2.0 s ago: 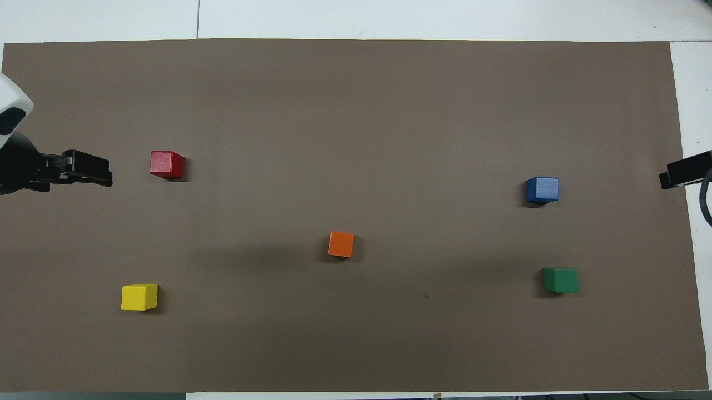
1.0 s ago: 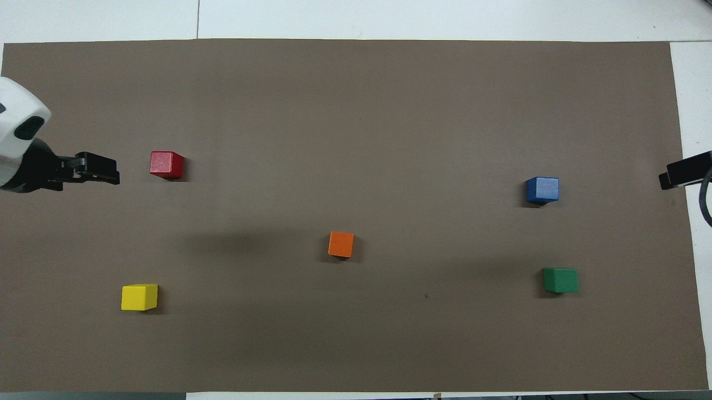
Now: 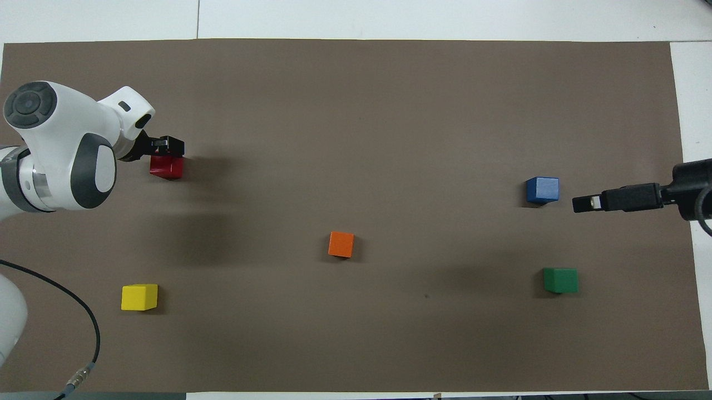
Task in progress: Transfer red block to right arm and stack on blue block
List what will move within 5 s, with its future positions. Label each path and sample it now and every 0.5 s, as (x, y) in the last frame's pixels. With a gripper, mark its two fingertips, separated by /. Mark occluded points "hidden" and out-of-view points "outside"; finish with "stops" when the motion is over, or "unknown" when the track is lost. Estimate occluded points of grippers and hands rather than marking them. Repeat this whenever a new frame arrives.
red block: (167, 164) (175, 170) (193, 189) (212, 210) (266, 225) (315, 246) (341, 266) (315, 252) (313, 255) (318, 251) (316, 245)
robot's left gripper: (178, 151)/(139, 153) (187, 162)/(165, 165) (187, 171)/(165, 186) (217, 191)/(201, 222) (264, 202)/(262, 240) (320, 228)/(325, 268) (327, 243)/(335, 281) (306, 233)/(316, 269) (306, 239)/(316, 275) (312, 238)/(322, 273) (310, 231)/(321, 265)
robot's right gripper: (593, 205)/(573, 205) (541, 194)/(552, 191) (479, 213)/(518, 208) (448, 227)/(506, 222) (410, 239)/(472, 228) (382, 236)/(438, 223) (349, 243)/(398, 231) (334, 257)/(382, 246) (333, 251)/(378, 240) (326, 237)/(364, 227) (320, 240)/(354, 230)

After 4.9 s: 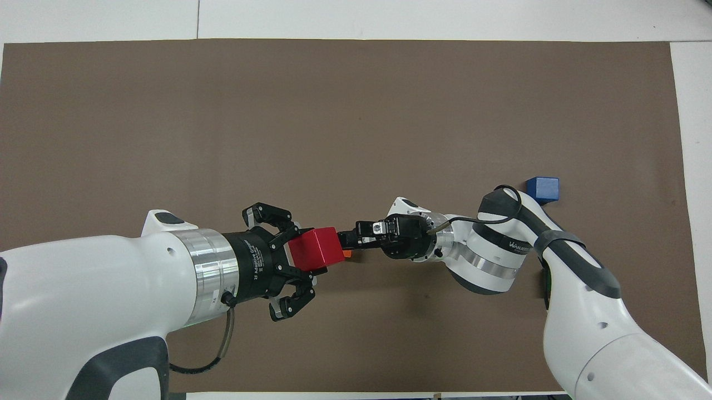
red block: (316, 248) (314, 238) (311, 235) (292, 232) (291, 237) (294, 243) (299, 246) (299, 246) (298, 246) (298, 247) (304, 247)
robot's left gripper: (310, 234)/(321, 268) (308, 223)/(320, 256) (316, 223)/(323, 256) (289, 215)/(297, 248) (286, 221)/(295, 253) (285, 229)/(295, 260) (296, 231)/(306, 262) (296, 231)/(306, 262) (294, 231)/(305, 262) (297, 231)/(308, 265) (285, 224)/(301, 280)
robot's right gripper: (321, 238)/(355, 228) (318, 243)/(346, 230) (316, 248)/(341, 233) (316, 250)/(340, 234) (314, 242)/(334, 226) (311, 243)/(329, 227) (299, 255)/(316, 239) (293, 258)/(307, 244) (292, 254)/(303, 243) (291, 256)/(302, 244) (287, 260)/(298, 246)

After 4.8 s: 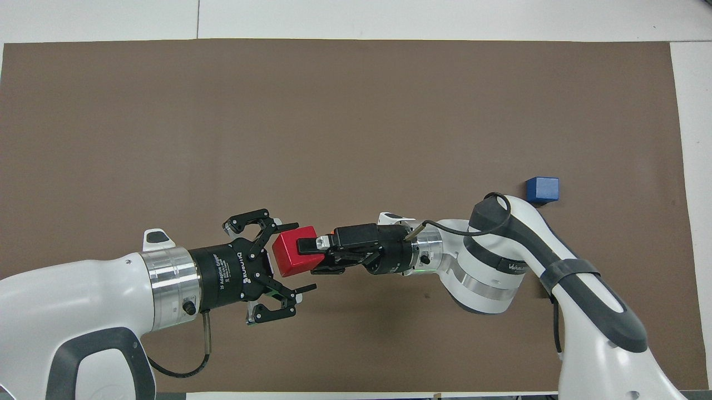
red block: (298, 251) (316, 239) (382, 218) (488, 194) (558, 176) (574, 168) (577, 163) (556, 165) (547, 172) (547, 176) (548, 179)
robot's left gripper: (295, 227)/(312, 283) (222, 209)/(231, 268) (181, 198)/(166, 252) (125, 176)/(79, 211) (99, 159)/(39, 175) (97, 188)/(35, 197) (106, 207)/(44, 214) (104, 215)/(45, 225) (97, 204)/(38, 216) (100, 204)/(41, 215) (98, 196)/(38, 206)
robot's right gripper: (287, 260)/(298, 247) (303, 249)/(313, 235) (372, 227)/(380, 215) (489, 201)/(488, 193) (570, 177)/(553, 177) (599, 167)/(572, 171) (586, 165)/(559, 166) (564, 166)/(539, 167) (557, 173)/(533, 173) (556, 177)/(533, 177) (558, 181)/(534, 181)

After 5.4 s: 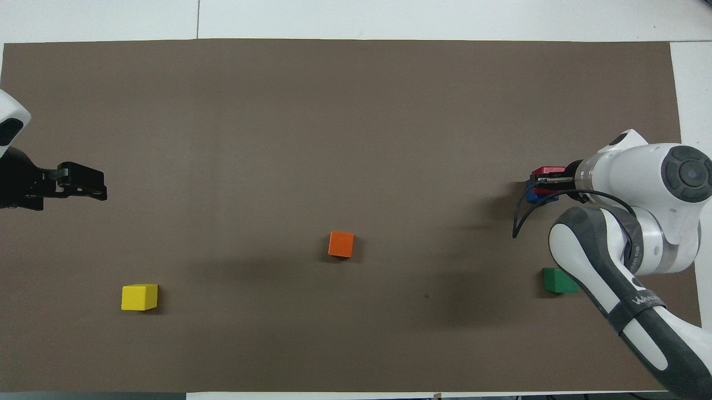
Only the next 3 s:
robot's right gripper: (559, 182)/(535, 182) (564, 185)/(532, 183) (570, 185)/(529, 184) (597, 169)/(551, 168) (668, 157)/(611, 161) outside/(663, 186) outside/(679, 207)

